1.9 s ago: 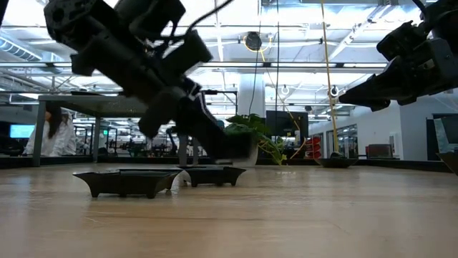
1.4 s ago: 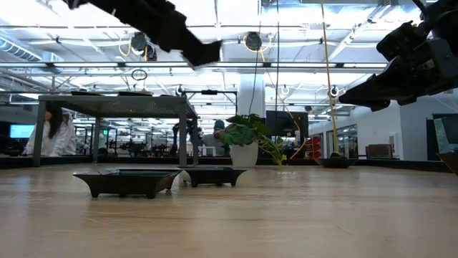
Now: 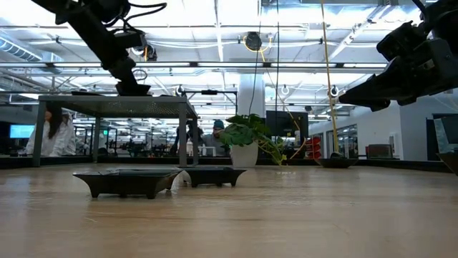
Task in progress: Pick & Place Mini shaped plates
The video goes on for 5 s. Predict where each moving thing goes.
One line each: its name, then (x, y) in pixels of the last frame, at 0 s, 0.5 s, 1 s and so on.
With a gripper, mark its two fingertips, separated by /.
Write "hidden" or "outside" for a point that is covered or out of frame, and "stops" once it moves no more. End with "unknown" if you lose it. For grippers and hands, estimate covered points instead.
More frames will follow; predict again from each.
black footed square plate: (213, 176) (213, 176) (213, 176) (213, 176) (213, 176) (213, 176) (213, 176) (220, 176) (234, 176) stops
robot's left gripper: (138, 86)/(138, 87) (140, 83)/(142, 86) (158, 67)/(161, 70) (173, 63)/(170, 60) (190, 94)/(175, 99) (191, 141)/(166, 159) (204, 161)/(180, 182) (206, 161)/(193, 173) (209, 155)/(196, 167) (217, 146)/(204, 158) (229, 169)/(216, 181)

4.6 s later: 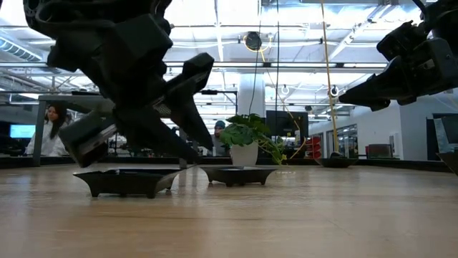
black footed square plate: (238, 176) (238, 176) (245, 166) (232, 72) (181, 61) (170, 87) (169, 91) (169, 94) stops
robot's left gripper: (217, 149)/(204, 161) (232, 171)/(220, 183) (232, 168)/(230, 169) (233, 61)/(233, 61) (185, 64)/(185, 64) (176, 86)/(177, 86) (173, 91)/(174, 91) (174, 85)/(177, 88) (188, 64)/(192, 67) (180, 78)/(172, 74) (159, 138)/(145, 134)

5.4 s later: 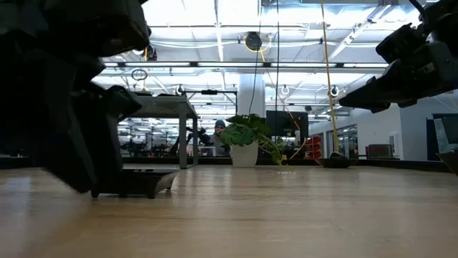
black footed square plate: (128, 182) (148, 173) (169, 164) (199, 105) (200, 56) (167, 75) (167, 87) (170, 89) (167, 92) stops
robot's left gripper: (124, 183)/(98, 185) (138, 190)/(123, 196) (143, 180)/(141, 181) (193, 103)/(193, 103) (199, 53)/(199, 53) (168, 73)/(168, 73) (168, 86)/(168, 86) (171, 87)/(171, 87) (169, 92)/(169, 92) (169, 93)/(170, 94) (174, 66)/(177, 68)

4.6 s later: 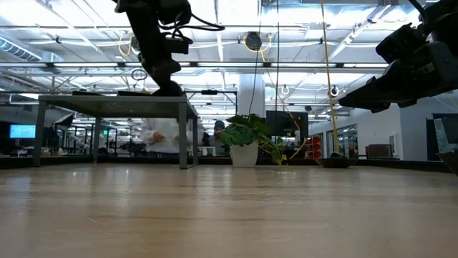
dark angular bowl: (457, 163) (457, 163) (457, 163) (457, 163) (457, 163) (457, 163) (457, 163) (457, 163) (418, 162) (354, 159) (290, 156)
robot's left gripper: (169, 92)/(171, 94) (175, 61)/(178, 62) (184, 45)/(186, 40) (172, 18)/(172, 9) outside outside stops
robot's right gripper: (348, 101)/(343, 104) (348, 101)/(343, 104) (348, 101)/(343, 104) (348, 100)/(342, 103) (341, 65)/(336, 71) (339, 64)/(334, 71) (412, 68)/(397, 81) (446, 119)/(424, 126) (457, 155)/(433, 157) (449, 158)/(448, 158) (309, 137)/(309, 137)

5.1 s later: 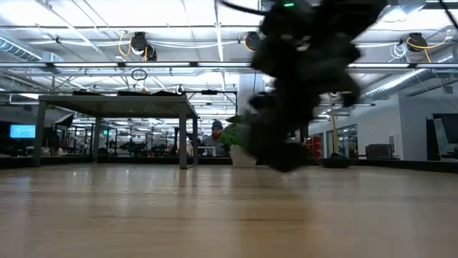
dark angular bowl: (278, 156) (236, 158) (195, 161) (162, 163) stops
dark oval bowl: (336, 163) (336, 163) (336, 163) (336, 163) (336, 163) (336, 163) (336, 163) (336, 163) (329, 162) (291, 160) (252, 158)
robot's right gripper: (272, 133)/(272, 133) (186, 135)/(186, 135) (179, 141)/(180, 141) (222, 94)/(221, 98) (311, 113)/(310, 111) (319, 126)/(325, 125) (316, 142)/(324, 139) (316, 149)/(322, 145) (321, 148)/(321, 148) (309, 139)/(309, 139) (260, 127)/(260, 127)

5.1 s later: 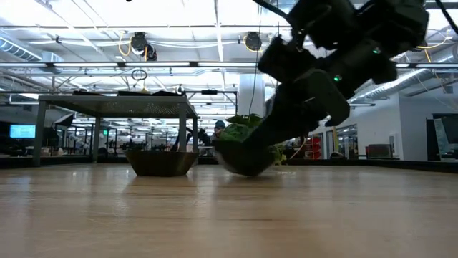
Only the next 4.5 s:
dark angular bowl: (162, 163) (160, 163) (157, 163) (157, 163) (157, 163) (157, 163) (157, 163) (157, 163) (157, 163) (152, 163)
dark oval bowl: (245, 158) (214, 164) (182, 171) (182, 171) (182, 171) (182, 171) (182, 171) (182, 171) (182, 171) (176, 171)
glossy black shallow bowl: hidden hidden hidden hidden hidden hidden hidden (435, 176) (295, 156) (218, 160)
robot's right gripper: (247, 131)/(247, 131) (187, 135)/(186, 135) (225, 107)/(219, 110) (445, 80)/(413, 100) outside outside outside outside (266, 130)/(266, 130) (224, 137)/(224, 137)

